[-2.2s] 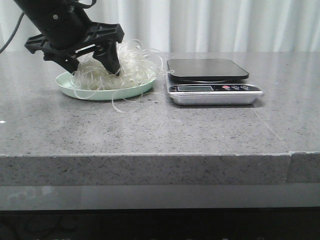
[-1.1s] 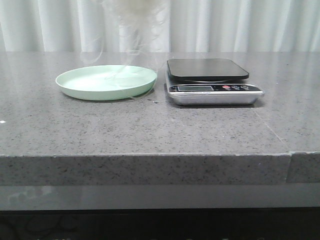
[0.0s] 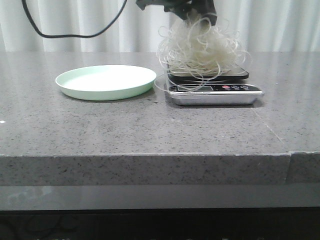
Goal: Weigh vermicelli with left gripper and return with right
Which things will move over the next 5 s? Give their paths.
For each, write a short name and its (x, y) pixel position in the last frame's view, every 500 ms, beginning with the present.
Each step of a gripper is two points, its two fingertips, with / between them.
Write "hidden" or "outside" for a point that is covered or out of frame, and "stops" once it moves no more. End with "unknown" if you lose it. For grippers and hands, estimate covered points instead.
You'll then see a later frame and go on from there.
left gripper: (190, 22)/(212, 25) (188, 38)/(213, 41) (175, 32)/(211, 33) (158, 8)/(190, 4) outside outside outside outside outside outside outside

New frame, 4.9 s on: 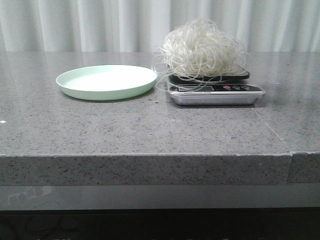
white vermicelli bundle: (201, 51) (201, 52) (202, 54) (192, 46) (175, 30) (85, 42) (103, 60) (104, 66) stops
right gripper: outside (178, 54)/(212, 46) (183, 54)/(210, 46) outside outside outside (106, 34)/(127, 27) (109, 52)/(129, 44) outside outside outside

